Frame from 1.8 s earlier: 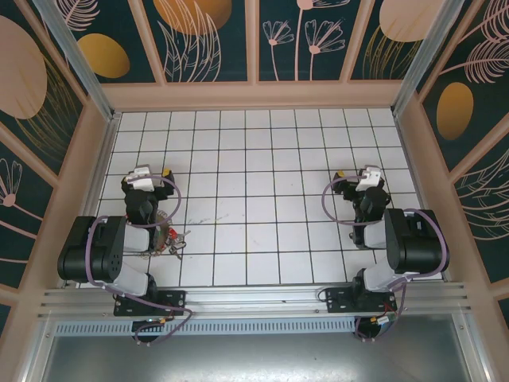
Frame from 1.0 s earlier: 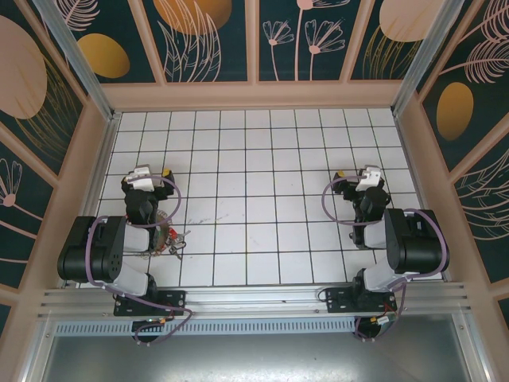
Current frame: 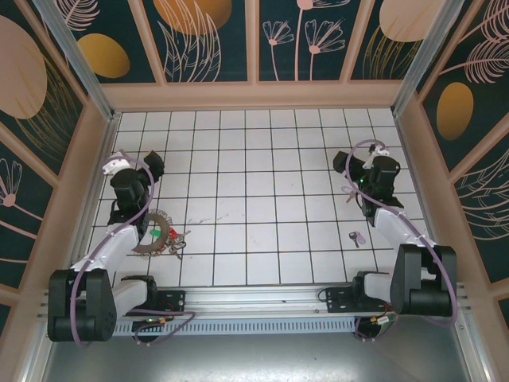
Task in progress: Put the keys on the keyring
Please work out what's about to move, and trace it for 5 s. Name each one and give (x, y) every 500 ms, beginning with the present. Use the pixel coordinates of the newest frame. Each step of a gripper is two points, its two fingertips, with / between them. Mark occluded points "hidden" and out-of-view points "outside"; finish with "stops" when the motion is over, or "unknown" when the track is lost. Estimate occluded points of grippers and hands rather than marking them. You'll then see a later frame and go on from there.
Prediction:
large metal keyring with keys: (150, 234) (150, 234) (150, 234) (152, 232) (163, 222) (191, 213) (218, 204) (240, 197) (240, 197) (241, 196) (244, 194)
robot's left gripper: (126, 169)/(150, 154) (160, 193)/(175, 178) (155, 209)/(172, 193) (153, 219)/(169, 201) (172, 206)/(188, 192) (227, 193)/(244, 183) (242, 190)/(261, 181) (210, 192)/(228, 181) (215, 196)/(230, 188) (221, 195)/(231, 190) (224, 194)/(231, 190)
robot's right gripper: (341, 154)/(362, 164) (308, 159)/(326, 166) (286, 162)/(305, 166) (287, 162)/(307, 167) (287, 164)/(306, 169) (290, 166)/(309, 173) (296, 175)/(308, 183) (270, 187)/(279, 192) (262, 195)/(269, 200) (257, 192)/(264, 198) (256, 187)/(263, 194)

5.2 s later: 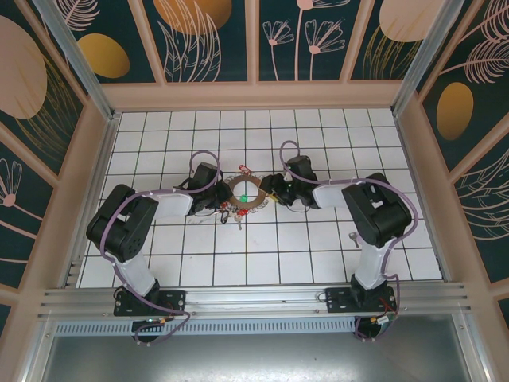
large metal keyring with keys: (245, 193) (249, 190) (252, 189) (256, 186) (259, 182) (262, 177) (265, 168) (268, 155) (268, 149) (267, 141) (266, 129)
robot's left gripper: (226, 194)/(229, 192) (231, 189)/(231, 189) (234, 187)/(234, 187) (236, 187)/(236, 186) (240, 182)/(240, 182) (243, 175)/(243, 174) (241, 171)/(246, 160) (246, 154)/(252, 145) (252, 146)/(253, 143) (251, 139)/(251, 139) (247, 124)/(247, 124)
robot's right gripper: (261, 187)/(269, 194) (265, 188)/(273, 195) (267, 185)/(275, 195) (276, 188)/(282, 198) (273, 182)/(276, 188) (276, 174)/(277, 176) (280, 164)/(281, 166) (282, 150)/(282, 151) (282, 146)/(282, 147) (293, 135)/(298, 138) (321, 138)/(330, 137)

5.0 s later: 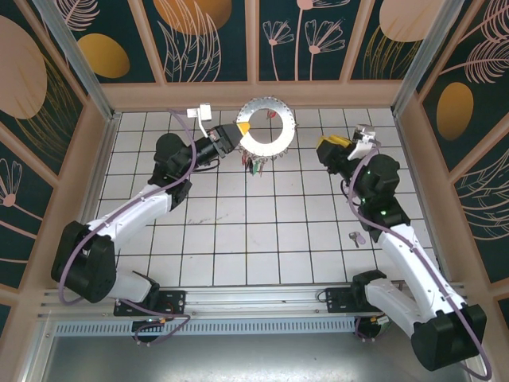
robot's right gripper: (321, 137)/(330, 137) (280, 164)/(286, 159) (270, 164)/(274, 160) (268, 162)/(272, 158) (268, 158)/(274, 154) (268, 157)/(274, 152) (270, 154)/(274, 151) (272, 151)/(276, 149) (270, 153)/(274, 150) (271, 152)/(271, 152) (272, 156)/(272, 156)

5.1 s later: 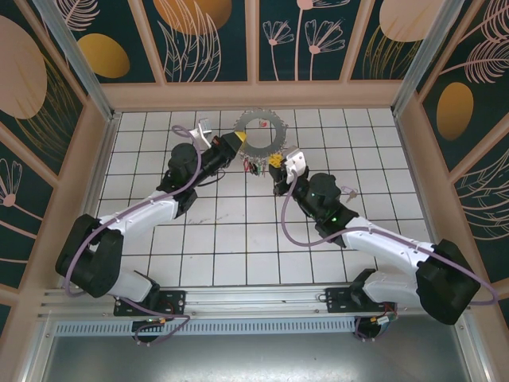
large metal keyring with keys: (260, 136) (262, 170) (270, 178) (268, 188) (267, 194) stops
robot's left gripper: (244, 136)/(244, 135) (240, 160)/(245, 152) (229, 180)/(238, 171) (232, 158)/(243, 162) (252, 171)/(256, 183) (260, 177)/(262, 189) (264, 180)/(264, 188) (263, 183)/(263, 189) (264, 185)/(264, 188) stops
robot's right gripper: (272, 157)/(272, 157) (277, 157)/(277, 157) (274, 170)/(274, 170) (274, 180)/(274, 180) (269, 184)/(270, 184) stops

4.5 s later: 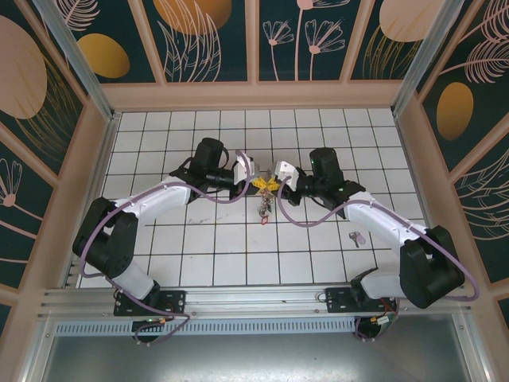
robot's right gripper: (268, 187)/(268, 185) (269, 185)/(269, 185) (269, 186)/(269, 186) (269, 186)/(269, 186) (279, 186)/(281, 180) (350, 165)/(357, 167) (358, 182)/(364, 187) (355, 183)/(361, 188) (354, 185)/(360, 190) (350, 187)/(355, 191) (349, 188)/(354, 191)

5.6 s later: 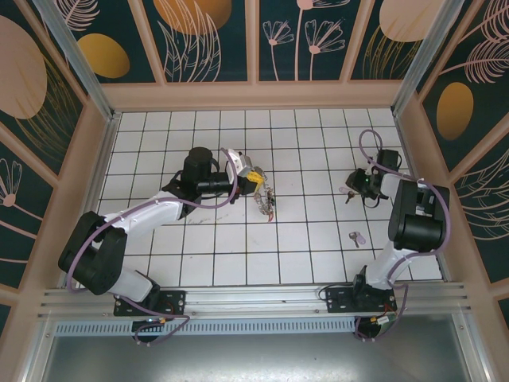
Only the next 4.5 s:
brass key with lilac tag: (348, 194) (348, 194) (347, 196) (347, 197) (347, 197) (335, 196) (298, 196) (294, 209) (295, 213) (295, 213)
robot's right gripper: (350, 182)/(355, 185) (348, 186)/(353, 189) (346, 188)/(352, 191) (348, 190)/(355, 192) (350, 191)/(353, 192) (342, 190)/(342, 190) (302, 187)/(302, 187) (297, 204)/(298, 204) (299, 204)/(303, 204) (302, 201)/(308, 202)

